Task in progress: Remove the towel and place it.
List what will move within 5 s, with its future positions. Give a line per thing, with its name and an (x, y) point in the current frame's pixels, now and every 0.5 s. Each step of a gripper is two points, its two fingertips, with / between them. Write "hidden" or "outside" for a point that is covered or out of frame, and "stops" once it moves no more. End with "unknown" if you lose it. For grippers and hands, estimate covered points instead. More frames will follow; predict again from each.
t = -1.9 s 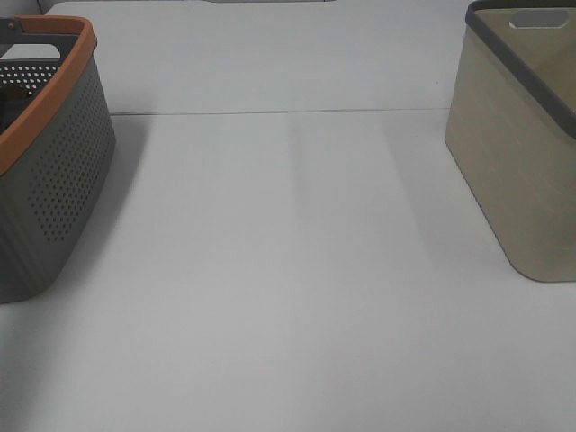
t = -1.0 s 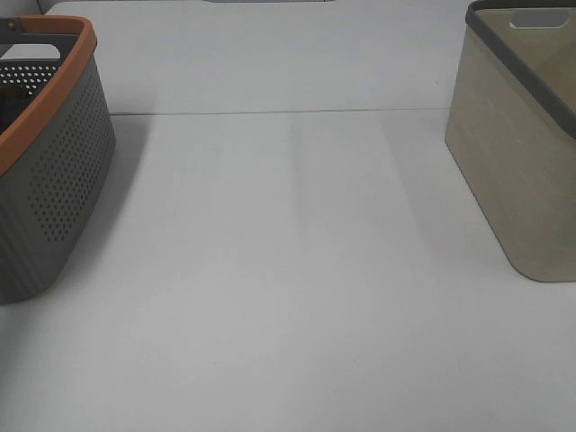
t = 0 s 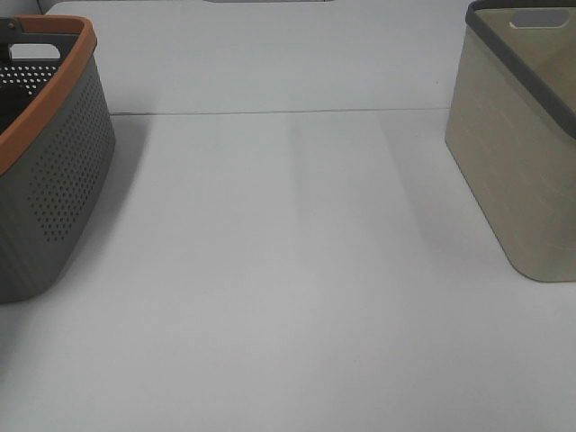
dark grey towel: (9, 114) (9, 114) (9, 114) (9, 110) (12, 86) hidden hidden hidden hidden (265, 47) (300, 60)

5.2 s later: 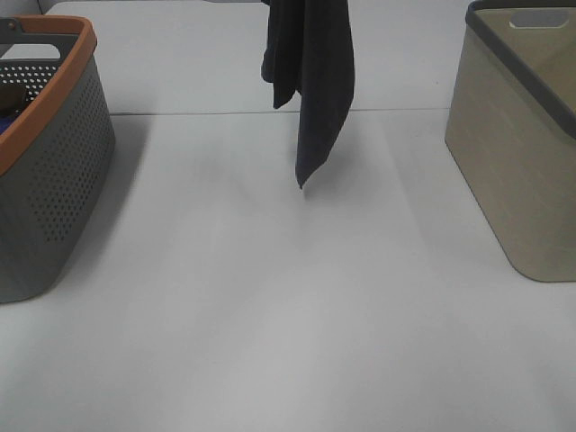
dark grey towel: (314, 65) (310, 75) (313, 67) (310, 75) (313, 69) (311, 68) (311, 68) (312, 67) (303, 74) (288, 85) (259, 101)
right gripper: outside (484, 166)/(524, 119) (311, 115)/(360, 65) (267, 93)/(301, 53) (266, 90)/(300, 51) (270, 100)/(301, 60) (273, 117)/(297, 77) (277, 99)/(287, 86) (278, 113)/(283, 106) (272, 137)/(277, 131) (268, 155)/(274, 150)

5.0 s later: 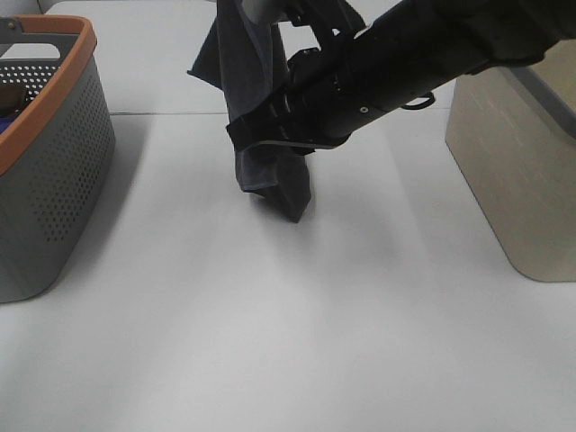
dark grey towel: (259, 101) (273, 114) (286, 83) (293, 50) (292, 56) (287, 92) (288, 136) (276, 176) (267, 211) (263, 247) (263, 255)
left gripper: outside outside outside outside outside (156, 54)/(161, 51) (148, 136)/(154, 134) (133, 210)/(139, 209) (121, 263)/(127, 262) (101, 280)/(152, 290) (86, 233)/(151, 247)
right gripper: (268, 155)/(274, 150) (354, 94)/(360, 91) outside outside outside (384, 54)/(389, 53) (391, 114)/(397, 113) (388, 183)/(394, 183) (392, 251)/(398, 251) (382, 271)/(434, 264) (389, 232)/(454, 223)

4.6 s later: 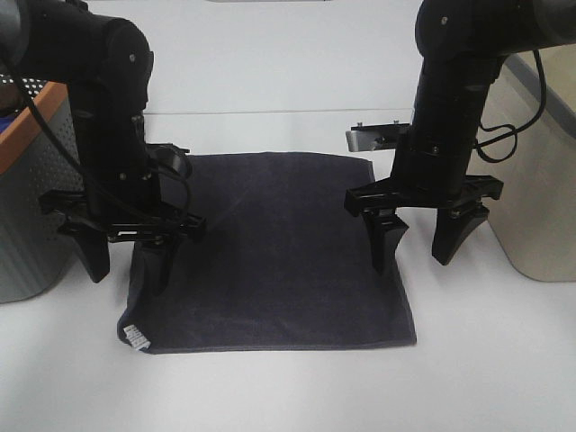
left gripper: (97, 282)/(158, 294) (84, 221)/(149, 235) (55, 158)/(113, 172) (0, 101)/(27, 115) outside outside outside outside outside outside outside
right gripper: (380, 274)/(442, 265) (391, 221)/(457, 212) (421, 173)/(495, 164) (488, 142)/(574, 135) outside outside outside outside outside outside outside

